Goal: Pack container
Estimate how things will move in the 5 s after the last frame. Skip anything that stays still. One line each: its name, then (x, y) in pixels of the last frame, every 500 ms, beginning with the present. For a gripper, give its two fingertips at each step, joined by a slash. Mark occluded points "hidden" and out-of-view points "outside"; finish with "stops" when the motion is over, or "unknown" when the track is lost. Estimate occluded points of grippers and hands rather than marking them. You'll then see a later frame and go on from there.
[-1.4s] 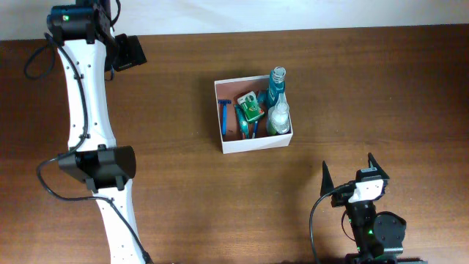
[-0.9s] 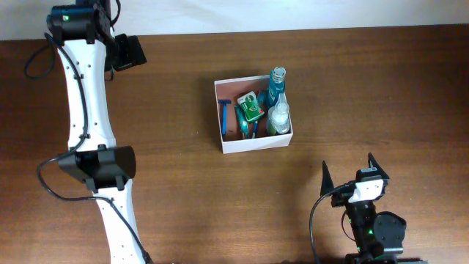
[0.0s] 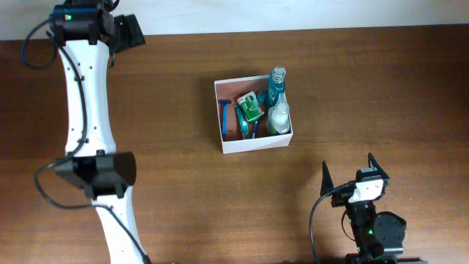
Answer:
robot's left gripper: (96, 48)/(133, 36) (97, 76)/(135, 62) (93, 100)/(132, 86) (108, 128)/(152, 131) (110, 149)/(155, 152) (117, 159)/(159, 162) (122, 167)/(162, 170) stops

